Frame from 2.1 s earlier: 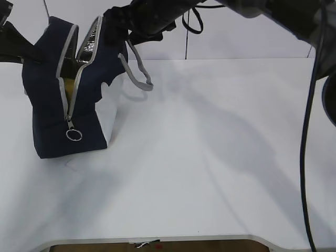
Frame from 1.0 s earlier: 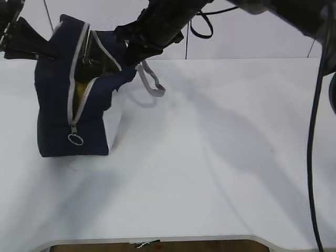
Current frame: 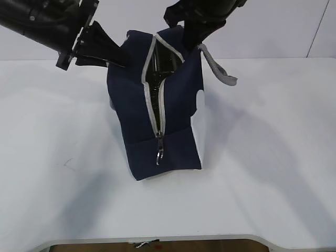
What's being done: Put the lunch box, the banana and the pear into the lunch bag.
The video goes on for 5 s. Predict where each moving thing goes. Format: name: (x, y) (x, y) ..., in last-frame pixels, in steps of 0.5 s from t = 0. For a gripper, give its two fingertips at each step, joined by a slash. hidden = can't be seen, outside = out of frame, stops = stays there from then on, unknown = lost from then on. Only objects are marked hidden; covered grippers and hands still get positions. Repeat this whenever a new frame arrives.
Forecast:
navy and white lunch bag: (158, 103) (162, 106) (166, 110) (173, 109) stops
robot's left gripper: (129, 65)/(130, 64) (137, 67)/(142, 61) (123, 72)/(134, 63) (93, 75)/(105, 70) (49, 50)/(64, 48) (40, 37)/(53, 34) stops
robot's right gripper: (187, 45)/(188, 45) (175, 55)/(185, 52) (174, 24)/(196, 19) outside (257, 20)/(283, 10) (270, 59)/(296, 44) (244, 125)/(264, 103) (211, 173)/(226, 153) (185, 196)/(197, 175) (169, 193)/(181, 174) (166, 193)/(177, 175)

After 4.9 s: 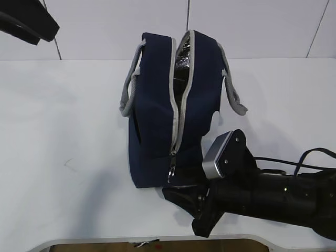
navy and white lunch bag: (173, 109) (174, 109) (174, 109) (174, 109) (175, 109) (177, 109) (176, 109) (174, 107) (170, 103) (166, 100) (158, 98)
robot's left gripper: (40, 37)/(54, 34) (40, 37)/(53, 34) (40, 37)/(53, 34) (40, 37)/(53, 34) (40, 37)/(53, 34) (40, 38)/(53, 35) (47, 51)/(59, 50) (41, 92)/(54, 94) (38, 126)/(51, 131) (61, 113)/(77, 120) (99, 106)/(114, 115)
robot's right gripper: (165, 192)/(177, 174) (162, 192)/(173, 173) (165, 190)/(177, 172) (166, 188)/(177, 171) (171, 178)/(177, 171) (178, 168)/(179, 167) (176, 154)/(177, 154) (190, 137)/(190, 136) (183, 83)/(183, 82) (167, 62)/(168, 62) (151, 41)/(151, 40)

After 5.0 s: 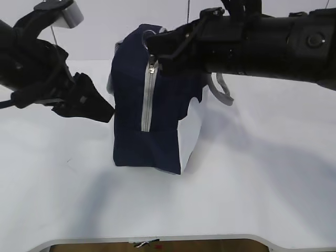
navy and white lunch bag: (158, 98) (158, 96) (157, 95) (153, 98) (149, 102) (146, 107) (142, 112) (142, 113) (141, 113) (140, 115) (131, 114)
robot's left gripper: (97, 107)/(111, 115) (108, 101)/(123, 108) (120, 102)/(132, 107) (116, 111)/(117, 111) (104, 125)/(105, 125) (97, 124)/(97, 125) (92, 126)/(92, 127) (91, 126)/(93, 128) (83, 71)/(101, 80) (110, 70)/(119, 74) (105, 71)/(106, 71)
robot's right gripper: (151, 44)/(152, 44) (151, 28)/(151, 27) (151, 28)/(151, 27) (155, 25)/(156, 24) (161, 11)/(162, 11) (168, 14)/(168, 14) (182, 12)/(183, 12) (179, 11)/(180, 10) (173, 9)/(174, 9) (170, 8)/(170, 8) (169, 9)/(170, 9)

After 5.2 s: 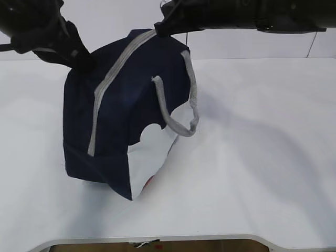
navy and white lunch bag: (125, 113) (116, 117) (106, 121) (96, 125) (95, 125) (93, 126) (91, 127) (91, 123) (92, 118) (92, 119) (95, 119)
robot's left gripper: (91, 67)/(91, 68) (74, 76)/(75, 76) (59, 76)/(60, 76) (48, 80)/(49, 81) (44, 49)/(54, 55) (86, 53)/(99, 58) (111, 44)/(124, 47) (117, 55)/(124, 57) (117, 30)/(117, 30) (117, 31)/(117, 31) (117, 34)/(117, 34)
robot's right gripper: (170, 11)/(171, 10) (176, 33)/(176, 32) (170, 42)/(171, 41) (165, 56)/(166, 56) (163, 45)/(164, 45) (157, 46)/(158, 46) (154, 47)/(154, 46) (154, 47)/(154, 47) (153, 46)/(154, 46) (160, 45)/(161, 45) (159, 67)/(160, 67)

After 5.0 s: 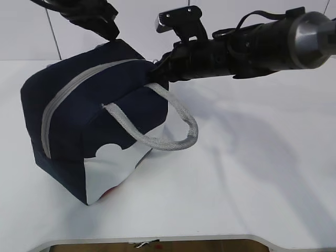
robot's left gripper: (117, 35)/(117, 35) (116, 39)/(116, 39) (103, 42)/(120, 48) (111, 60)/(112, 61) (110, 63)/(110, 63) (109, 64)/(110, 64) (110, 63)/(112, 63) (104, 58)/(114, 63) (74, 31)/(88, 35) (17, 14)/(30, 16) outside
robot's right gripper: (159, 69)/(160, 68) (160, 73)/(160, 72) (159, 71)/(160, 71) (159, 71)/(160, 71) (160, 79)/(161, 78) (159, 79)/(160, 79) (157, 73)/(166, 68) (152, 38)/(170, 26) (152, 8)/outside (179, 2)/outside (201, 27)/(223, 5)

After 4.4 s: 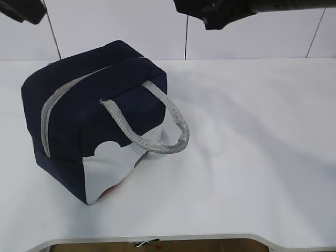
robot's left gripper: (28, 14)/(41, 16) outside outside stops
robot's right gripper: (175, 3)/outside (200, 26)/(222, 4) (202, 28)/(224, 5) (202, 28)/(224, 5) (202, 28)/(224, 5) (202, 28)/(224, 5) (203, 40)/(226, 21) (202, 48)/(224, 29) (198, 52)/(219, 34) (220, 23)/(246, 11) (231, 17)/(260, 5)

